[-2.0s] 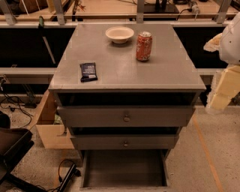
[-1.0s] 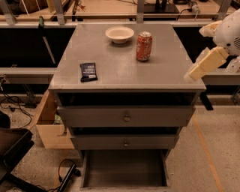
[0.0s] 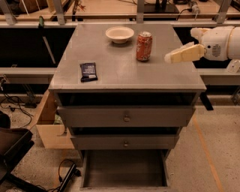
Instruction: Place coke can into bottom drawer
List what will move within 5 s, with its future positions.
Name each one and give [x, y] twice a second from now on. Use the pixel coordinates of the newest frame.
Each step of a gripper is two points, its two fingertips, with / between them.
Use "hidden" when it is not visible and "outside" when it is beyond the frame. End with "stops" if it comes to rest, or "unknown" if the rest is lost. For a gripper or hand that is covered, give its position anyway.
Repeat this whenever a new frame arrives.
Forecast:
red coke can: [144, 46] [144, 46] [144, 46] [144, 46] [144, 46] [144, 46] [144, 46] [142, 47] [141, 48] [139, 47] [136, 43]
robot gripper: [166, 59]/[192, 32] [161, 58]/[186, 31] [156, 57]/[180, 30] [151, 55]/[173, 29] [146, 52]/[165, 28] [139, 50]/[158, 29] [130, 48]/[148, 31] [130, 46]/[144, 32] [130, 44]/[140, 34] [130, 41]/[137, 33] [127, 38]/[135, 28]

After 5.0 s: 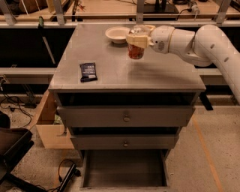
red coke can: [136, 43] [141, 52] [162, 76] [183, 99] [192, 111] [184, 130] [178, 149] [171, 159] [168, 162] [156, 167] [147, 169]
robot gripper: [127, 38]/[135, 28] [130, 47]/[139, 34] [151, 72]/[158, 58] [172, 96]/[178, 81] [181, 108]/[187, 93] [175, 128]/[181, 113] [170, 149]/[175, 133] [164, 163]/[167, 146] [162, 167]/[164, 150] [149, 171]/[152, 155] [140, 174]/[143, 158]

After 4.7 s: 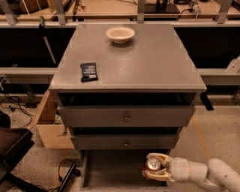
red coke can: [152, 168] [145, 169] [138, 170] [132, 171] [128, 171] [125, 171] [122, 171] [119, 172] [118, 172] [117, 173] [116, 174]
robot gripper: [144, 173]/[147, 156] [138, 175]/[141, 159] [132, 176]/[134, 161] [126, 177]/[128, 162] [123, 177]/[124, 163] [121, 177]/[121, 165] [118, 177]/[118, 165] [114, 178]/[114, 166] [113, 178]/[113, 166] [112, 178]/[113, 166] [114, 184]/[114, 161]

